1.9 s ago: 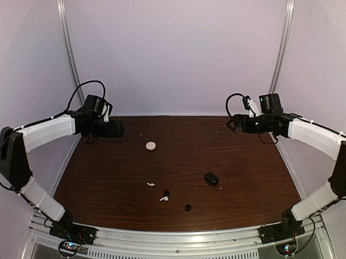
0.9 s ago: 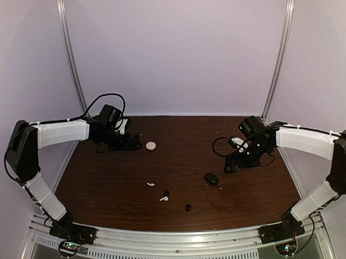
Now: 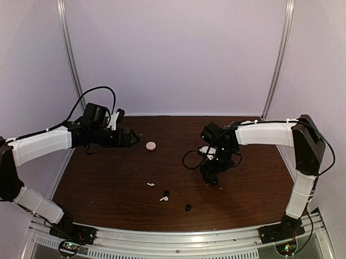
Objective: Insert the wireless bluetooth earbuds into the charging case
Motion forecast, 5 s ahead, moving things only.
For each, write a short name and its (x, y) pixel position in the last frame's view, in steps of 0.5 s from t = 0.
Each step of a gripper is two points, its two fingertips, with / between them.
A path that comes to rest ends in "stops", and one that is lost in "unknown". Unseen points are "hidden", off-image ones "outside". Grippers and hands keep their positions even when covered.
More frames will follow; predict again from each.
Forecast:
black charging case: (211, 179) (211, 179) (208, 178) (192, 128) (181, 109) (176, 112) (176, 112) (175, 112) (165, 111) (157, 113) (166, 128)
left gripper: (139, 139)/(139, 141) (136, 140)/(136, 142) (132, 140)/(132, 142) (139, 124)/(139, 126) (159, 121)/(159, 123) (179, 121)/(178, 124) (179, 115)/(179, 118) (177, 115)/(177, 118) (165, 114)/(167, 117) (154, 114)/(158, 119) (162, 125)/(163, 132)
right gripper: (204, 176)/(215, 179) (204, 182)/(216, 182) (204, 179)/(214, 179) (188, 126)/(194, 129) (176, 106)/(182, 110) (172, 109)/(177, 113) (172, 110)/(177, 115) (171, 108)/(177, 119) (182, 96)/(195, 107) (194, 104)/(202, 117) (192, 114)/(197, 129)

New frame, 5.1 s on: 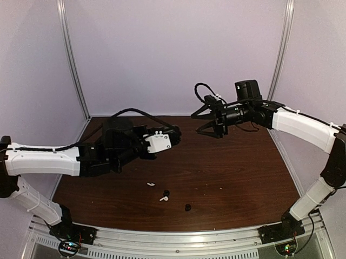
black charging case: (168, 131) (172, 129) (174, 132) (175, 131) (175, 131) (185, 118) (194, 109) (199, 117) (189, 121) (177, 127) (176, 126)
left gripper: (164, 127)/(164, 134) (168, 126)/(169, 133) (170, 128)/(171, 135) (171, 127)/(171, 135) (169, 126)/(170, 137) (155, 118)/(160, 141) (138, 98)/(149, 112) (155, 110)/(158, 118) (168, 112)/(168, 119) (175, 125)/(175, 132) (175, 126)/(174, 131)
right gripper: (191, 116)/(196, 131) (182, 120)/(186, 134) (176, 125)/(179, 137) (171, 127)/(173, 134) (170, 128)/(171, 134) (181, 116)/(181, 121) (195, 107)/(195, 111) (200, 116)/(200, 120) (190, 121)/(190, 125) (179, 127)/(180, 130) (178, 126)/(179, 130)

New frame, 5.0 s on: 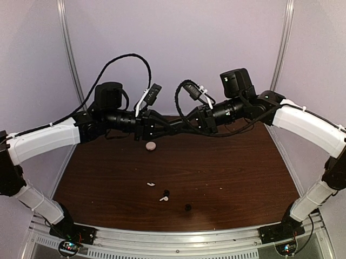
black charging case: (176, 126) (176, 117) (177, 112) (177, 113) (177, 115) (177, 118) (179, 119) (179, 119) (182, 116) (180, 102) (178, 96)
left gripper: (175, 126)/(174, 131) (175, 118)/(175, 123) (175, 113)/(175, 117) (175, 112)/(175, 116) (175, 112)/(175, 116) (174, 111)/(174, 115) (173, 111)/(173, 115) (168, 112)/(169, 116) (163, 116)/(163, 123) (167, 113)/(167, 118) (170, 109)/(170, 113)
right gripper: (178, 126)/(179, 129) (177, 118)/(177, 121) (177, 115)/(177, 118) (177, 115)/(177, 119) (177, 116)/(177, 119) (179, 118)/(179, 122) (180, 120)/(181, 124) (181, 121)/(181, 125) (183, 118)/(184, 122) (181, 105)/(181, 108) (179, 99)/(179, 102)

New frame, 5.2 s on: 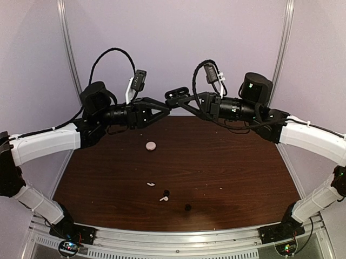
black charging case: (178, 98) (178, 98) (177, 102) (178, 107) (178, 113) (178, 114) (178, 119) (178, 121) stops
left gripper: (170, 107)/(170, 112) (172, 106)/(172, 110) (173, 105)/(173, 109) (174, 109)/(174, 113) (175, 114)/(175, 118) (174, 115)/(174, 119) (174, 113)/(174, 118) (174, 112)/(174, 117) (173, 112)/(173, 117) (173, 112)/(173, 116) (172, 109)/(173, 114)
right gripper: (178, 100)/(178, 104) (178, 101)/(178, 105) (177, 104)/(177, 107) (176, 110)/(176, 113) (176, 116)/(176, 120) (177, 117)/(177, 121) (177, 121)/(177, 125) (177, 123)/(177, 127) stops

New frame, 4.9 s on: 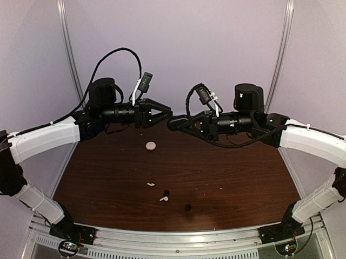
black charging case: (178, 123) (179, 121) (180, 120) (178, 122) (181, 121) (203, 121) (219, 125) (224, 131) (225, 131) (220, 132) (220, 133)
left gripper: (171, 109)/(172, 114) (174, 110)/(175, 116) (178, 115)/(177, 120) (175, 108)/(175, 112) (164, 105)/(165, 110) (151, 130)/(152, 133) (150, 158)/(150, 161) (150, 165)/(150, 168) (151, 170)/(150, 173) (152, 175)/(152, 178) (156, 180)/(154, 183)
right gripper: (178, 125)/(178, 129) (178, 124)/(178, 128) (179, 123)/(179, 127) (177, 126)/(177, 130) (180, 125)/(180, 129) (202, 126)/(202, 130) (218, 131)/(218, 135) (224, 137)/(224, 141) (224, 137)/(224, 141) (218, 138)/(218, 142) (219, 139)/(219, 143)

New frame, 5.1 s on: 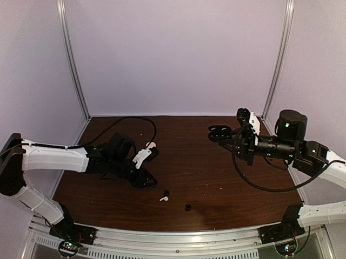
black charging case: (220, 133) (220, 132) (221, 132) (222, 132) (221, 133) (221, 133) (221, 133) (221, 133) (220, 135) (218, 137) (208, 147)
black earbud: (167, 193) (167, 193) (167, 193) (167, 193) (167, 193) (167, 193) (167, 193) (164, 191) (164, 183) (165, 172) (170, 128)
left gripper: (157, 182)/(155, 185) (162, 185)/(158, 188) (166, 189)/(162, 192) (169, 192)/(165, 195) (169, 192)/(165, 195) (170, 192)/(165, 195) (169, 192)/(165, 195) (167, 190)/(163, 193) (166, 182)/(163, 185) (166, 171)/(164, 174) (170, 128)/(169, 132)
right gripper: (219, 139)/(219, 144) (219, 138)/(219, 143) (220, 138)/(220, 142) (221, 138)/(221, 142) (220, 139)/(220, 143) (220, 139)/(220, 143) (220, 139)/(220, 143) (220, 139)/(220, 143) (219, 141)/(219, 145) (218, 143)/(218, 147) (209, 153)/(209, 157)

